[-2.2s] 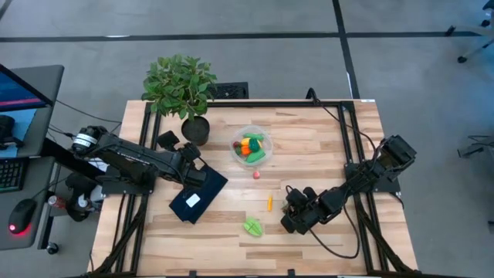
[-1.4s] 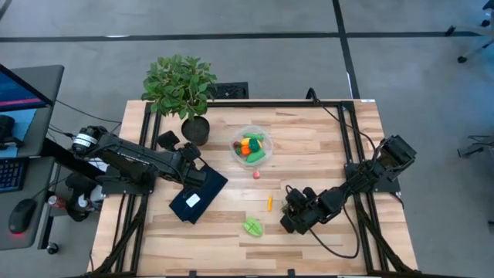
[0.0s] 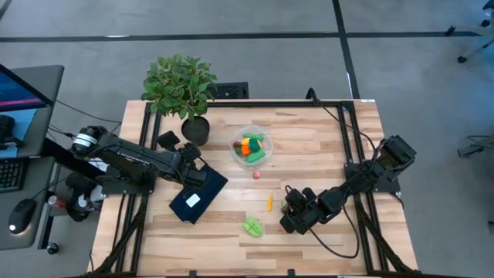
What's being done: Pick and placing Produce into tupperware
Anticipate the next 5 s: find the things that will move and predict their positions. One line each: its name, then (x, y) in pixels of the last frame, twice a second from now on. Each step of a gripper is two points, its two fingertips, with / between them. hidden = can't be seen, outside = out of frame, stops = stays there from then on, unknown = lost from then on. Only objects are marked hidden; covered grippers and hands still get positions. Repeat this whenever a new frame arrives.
dark mangosteen with green top: (286, 208) (286, 208) (285, 207) (283, 205) (281, 185) (278, 164) (274, 146) (270, 137) (268, 137) (266, 141) (265, 143)
robot's left gripper: (178, 140)/(187, 153) (178, 140)/(187, 153) (178, 140)/(187, 153) (179, 139)/(187, 153) (179, 140)/(188, 153) (180, 141)/(189, 154) (183, 143)/(192, 154) (193, 152)/(201, 163) (203, 160)/(210, 171) stops
robot's right gripper: (283, 213)/(287, 207) (283, 212)/(287, 207) (282, 212)/(286, 207) (279, 206)/(283, 202) (278, 187)/(282, 182) (276, 166)/(280, 160) (270, 148)/(274, 142) (268, 138)/(272, 131) (260, 143)/(263, 137) stops

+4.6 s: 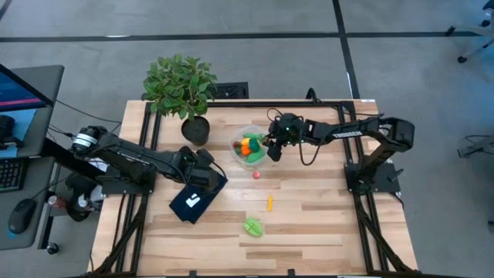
robot's left gripper: (202, 162)/(211, 172) (203, 160)/(212, 170) (205, 159)/(213, 169) (205, 154)/(215, 163) (237, 173)/(239, 187) (247, 175)/(249, 188) (248, 172)/(254, 183) (251, 173)/(257, 183) (250, 172)/(258, 181) (252, 169)/(259, 178) (255, 172)/(262, 181)
robot's right gripper: (262, 143)/(265, 137) (262, 144)/(265, 137) (266, 145)/(268, 139) (291, 158)/(292, 151) (309, 169)/(310, 162) (321, 175)/(323, 168) (329, 182)/(329, 176) stops

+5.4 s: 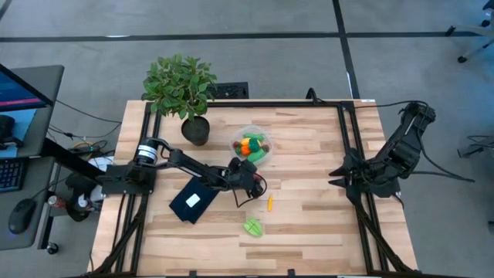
small pink-red fruit: (256, 177) (256, 177) (266, 183) (272, 172) hidden hidden hidden hidden hidden (243, 157) (243, 157)
dark green bell pepper: (254, 144) (254, 144) (254, 144) (254, 144) hidden hidden hidden hidden (261, 142) stops
robot's left gripper: (254, 172)/(261, 180) (256, 173)/(259, 177) (267, 181)/(270, 185) (279, 170)/(281, 174) (269, 147)/(271, 152) (248, 141)/(250, 146) (248, 142)/(250, 147) (248, 142)/(250, 149) (250, 148)/(253, 158) (236, 154)/(237, 166) (211, 147)/(213, 158)
robot's right gripper: (329, 182)/(329, 176) (329, 181)/(330, 175) (330, 180)/(331, 173) (330, 179)/(331, 172) (330, 179)/(331, 172) (330, 178)/(330, 171) (330, 178)/(330, 171) (330, 178)/(330, 171) (329, 179)/(330, 172) (321, 181)/(323, 176) (302, 187)/(305, 182)

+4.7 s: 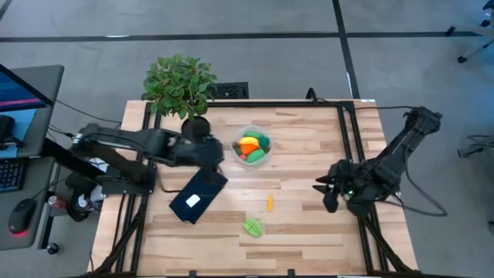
robot's left gripper: (223, 147)/(225, 159) (203, 153)/(205, 164) (196, 160)/(198, 169) (196, 158)/(198, 168) stops
robot's right gripper: (314, 186)/(316, 180) (295, 189)/(299, 185) (275, 204)/(279, 201) (274, 204)/(278, 202) (257, 207)/(261, 206) (263, 206)/(269, 205) (267, 197)/(277, 195) (270, 195)/(279, 193) (268, 199)/(277, 197) (266, 203)/(275, 201) (268, 204)/(276, 202)

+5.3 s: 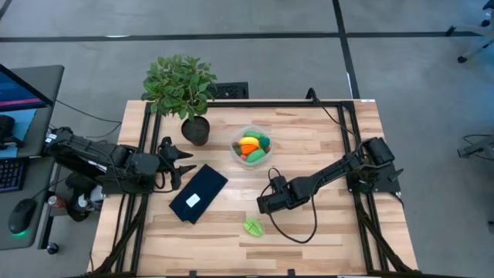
small yellow corn cob: hidden hidden hidden hidden hidden (276, 198) (275, 192) (273, 171) (265, 150) (254, 134) (247, 136)
robot's right gripper: (272, 203)/(278, 201) (274, 202)/(278, 201) (276, 205)/(281, 204) (277, 208)/(282, 206) (280, 207)/(282, 206) (280, 204)/(281, 204) (277, 199)/(278, 198) (274, 177)/(275, 176) (265, 151)/(267, 151) (255, 139)/(256, 139) (249, 140)/(250, 140)

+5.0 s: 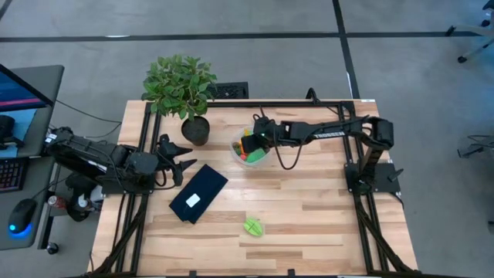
robot's left gripper: (193, 150)/(197, 159) (193, 150)/(197, 159) (199, 158)/(201, 167) (213, 168)/(215, 178) (227, 186)/(227, 196) (239, 206)/(237, 216) (248, 215)/(243, 226) (248, 214)/(242, 228) (249, 216)/(244, 229) (252, 218)/(247, 231) (250, 225)/(242, 238)
robot's right gripper: (249, 140)/(250, 140) (249, 138)/(252, 137) (248, 145)/(251, 143) (271, 160)/(273, 156) (289, 174)/(291, 169) (299, 185)/(301, 181) (307, 199)/(309, 194) (311, 206)/(313, 201) (314, 210)/(316, 205) stops

